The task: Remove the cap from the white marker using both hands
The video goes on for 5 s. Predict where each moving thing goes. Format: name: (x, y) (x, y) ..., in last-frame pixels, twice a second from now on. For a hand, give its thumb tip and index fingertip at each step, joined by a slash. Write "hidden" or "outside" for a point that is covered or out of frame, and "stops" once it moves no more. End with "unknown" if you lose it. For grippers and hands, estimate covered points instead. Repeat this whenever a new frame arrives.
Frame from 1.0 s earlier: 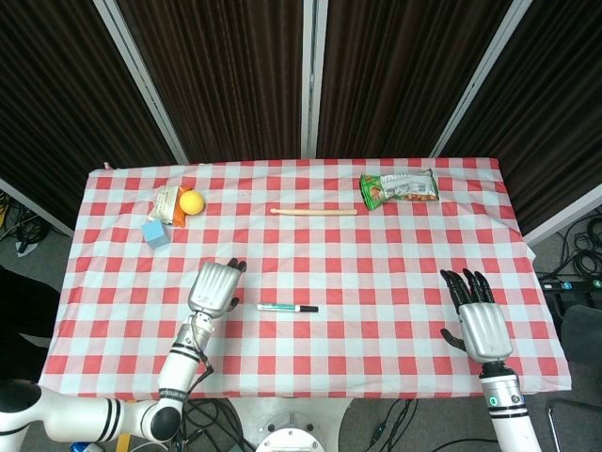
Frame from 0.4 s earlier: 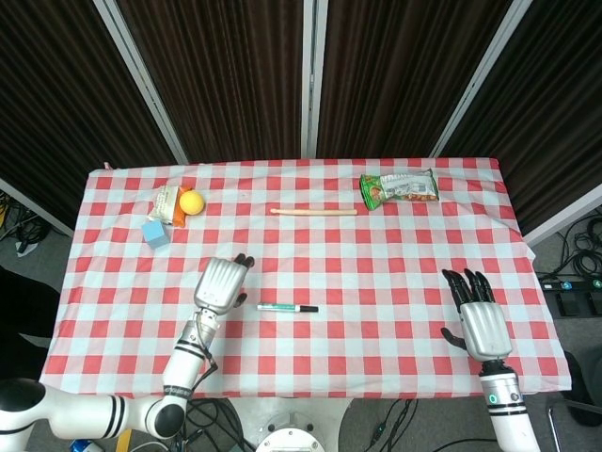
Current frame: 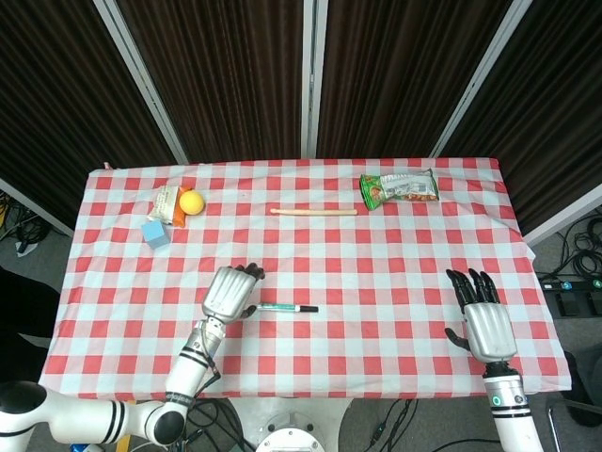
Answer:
white marker: (284, 307) (284, 307) (284, 307) (284, 307) (283, 307) (288, 304) (298, 295) (304, 283) stops
black marker cap: (309, 309) (309, 309) (309, 309) (309, 309) (309, 310) (314, 303) (324, 293) (331, 281) stops
left robot hand: (254, 307)/(262, 274) (271, 319)/(280, 288) (276, 314)/(284, 290) (276, 312)/(283, 292) (275, 311)/(282, 293) (279, 308)/(286, 289) (287, 301)/(294, 279) (293, 290)/(300, 268) stops
right robot hand: (446, 330)/(448, 270) (444, 332)/(444, 272) (445, 332)/(445, 274) (446, 333)/(447, 275) (446, 333)/(448, 275) (438, 329)/(438, 272) (414, 315)/(409, 262) (350, 294)/(339, 270) (337, 291)/(328, 274) (332, 287)/(326, 276) (330, 285)/(326, 277)

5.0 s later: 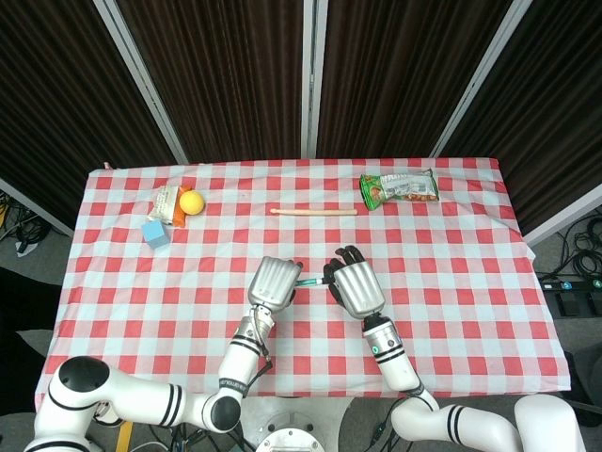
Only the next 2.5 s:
white marker: (304, 282) (293, 278) (269, 283) (266, 289) stops
black marker cap: (331, 281) (343, 274) (357, 277) (362, 292) stops
left robot hand: (294, 290)/(300, 268) (283, 286)/(288, 263) (261, 290)/(265, 268) (257, 297)/(262, 268) (232, 273)/(233, 248) (151, 333)/(146, 297)
right robot hand: (330, 284)/(326, 277) (342, 279)/(340, 270) (357, 282)/(355, 273) (358, 299)/(347, 267) (395, 301)/(388, 257) (446, 355)/(449, 302)

